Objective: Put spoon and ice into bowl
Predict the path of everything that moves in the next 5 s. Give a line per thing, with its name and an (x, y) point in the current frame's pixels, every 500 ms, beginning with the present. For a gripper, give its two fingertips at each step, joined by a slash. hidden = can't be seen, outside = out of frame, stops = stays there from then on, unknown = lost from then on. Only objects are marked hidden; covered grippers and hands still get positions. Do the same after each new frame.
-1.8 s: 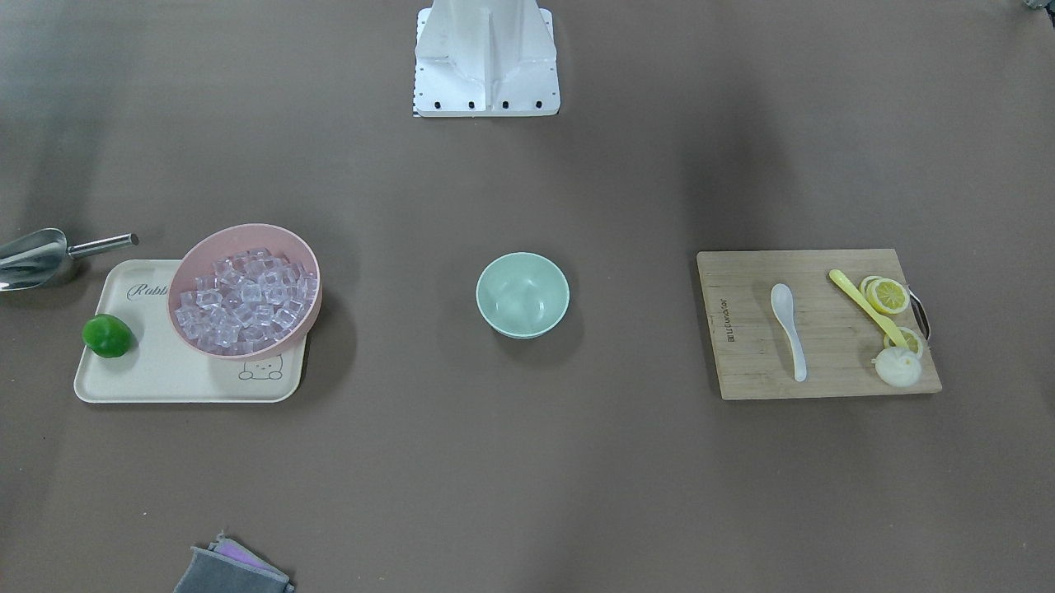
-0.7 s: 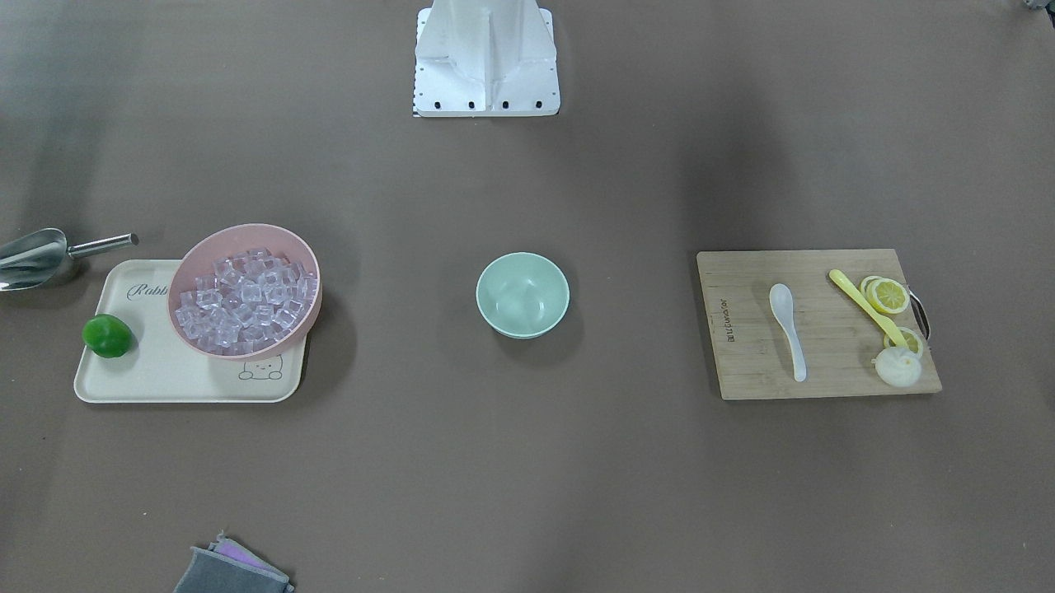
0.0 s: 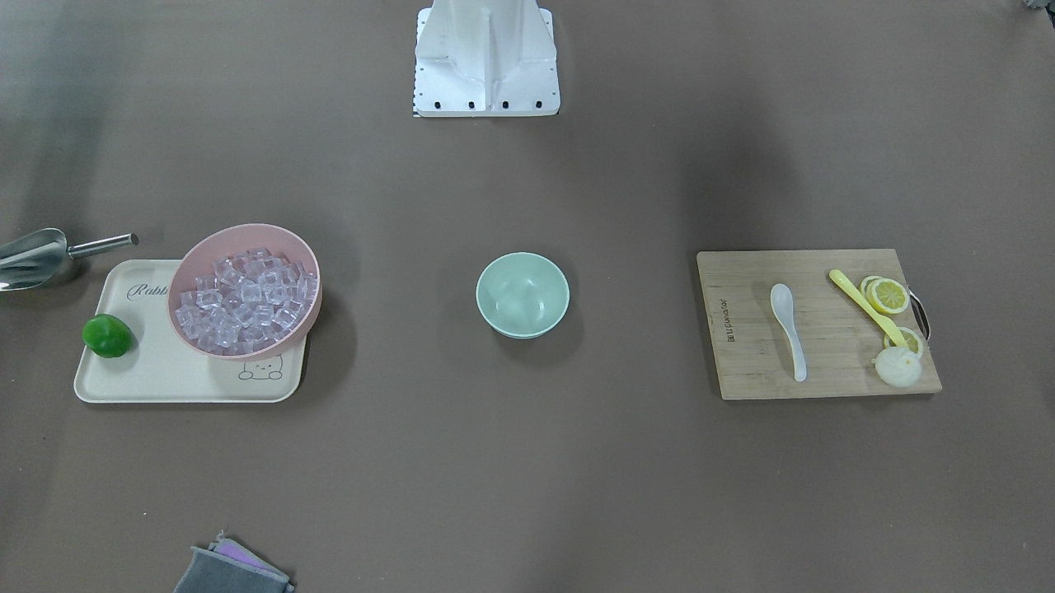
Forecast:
white ceramic spoon: (788, 324) (788, 324) (788, 324) (788, 324) (788, 324) (788, 324) (788, 324) (784, 324) (780, 324) (706, 316) (617, 306)
robot's left gripper: outside outside (1053, 239)/(990, 208) (967, 272)/(908, 255) (903, 319)/(845, 309) (849, 354)/(801, 346) (821, 357)/(783, 353) (802, 355)/(778, 353) (786, 352)/(782, 352) (718, 330)/(714, 330) (599, 312)/(595, 312)
robot's right gripper: outside outside outside (148, 232)/(80, 241) (236, 254)/(167, 251) (274, 262)/(205, 260) (279, 265)/(210, 263) (279, 266)/(211, 263) (279, 265)/(211, 263) (276, 267)/(207, 264) (292, 279)/(224, 283)

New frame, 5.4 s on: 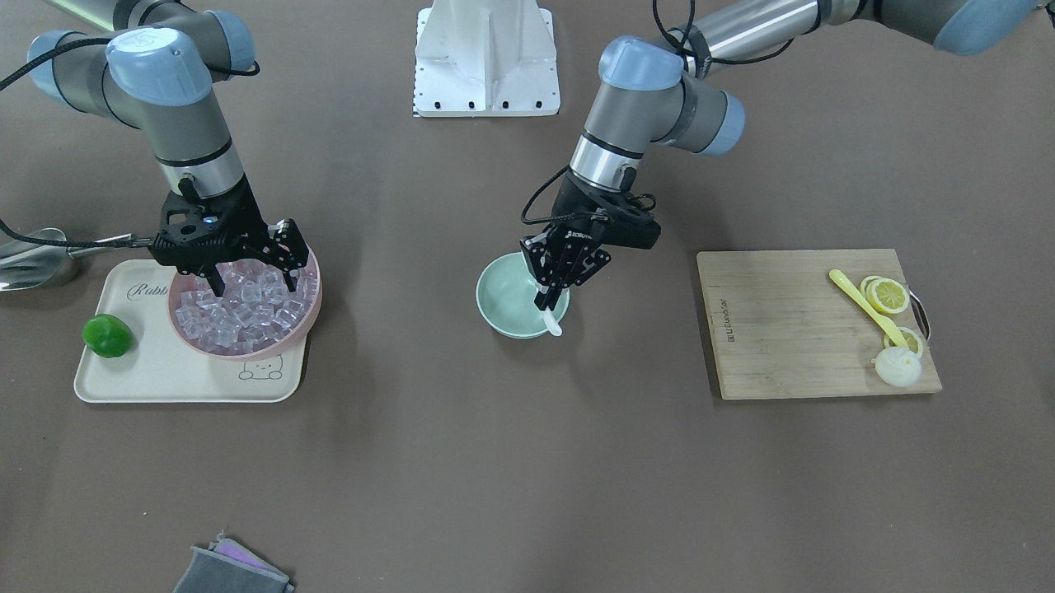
white ceramic spoon: (539, 296) (534, 303) (529, 310) stops
clear ice cube: (249, 293) (249, 293) (249, 293) (249, 293) (251, 292) (264, 287) (277, 281) (312, 274) (356, 266) (412, 260) (470, 253)
robot's left gripper: (547, 309)/(543, 309) (547, 311)/(523, 310) (610, 298)/(554, 287) (633, 299)/(577, 287) (632, 299)/(577, 287) (631, 298)/(576, 288) (651, 306)/(594, 296) (777, 317)/(710, 307) (999, 308)/(917, 288) outside outside
robot's right gripper: (293, 289)/(226, 294) (293, 290)/(226, 295) (284, 298)/(221, 301) (273, 306)/(221, 306) (272, 305)/(232, 306) (266, 304)/(247, 305) (283, 295)/(263, 295) (320, 291)/(301, 291) (367, 284)/(348, 284) (426, 271)/(407, 270) (489, 269)/(471, 267)

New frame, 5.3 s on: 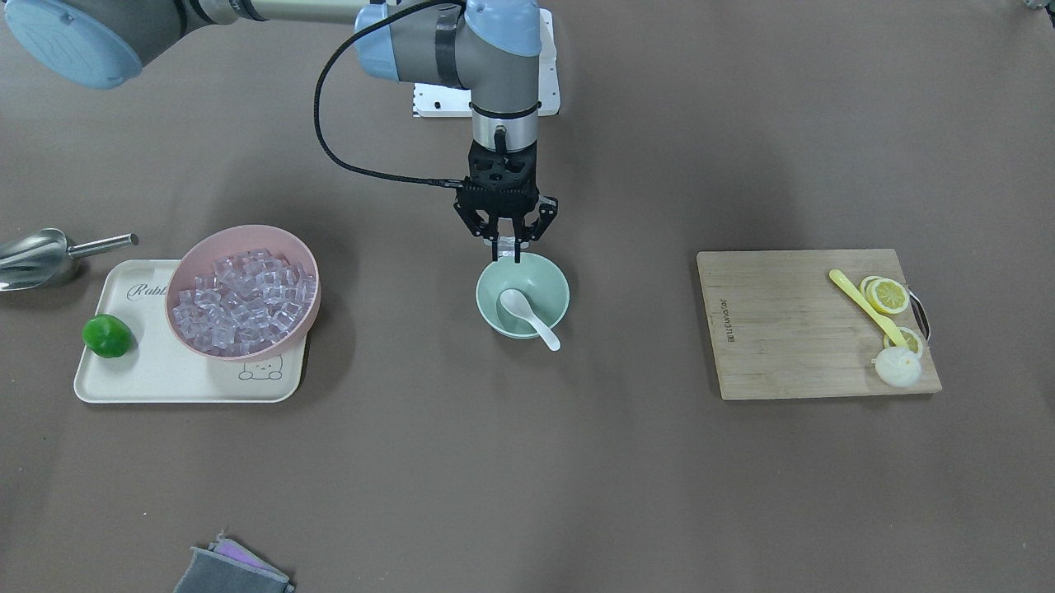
clear ice cube: (506, 249) (518, 273) (530, 297) (536, 308) stops
robot's left gripper: outside outside outside outside outside outside/(1053, 200) outside/(1053, 200) outside/(1053, 200) outside outside outside
robot's right gripper: (515, 262)/(497, 260) (537, 268)/(513, 266) (555, 265)/(497, 260) (497, 285)/(431, 281) (339, 296)/(264, 301) (107, 298)/(18, 312) outside outside outside stops

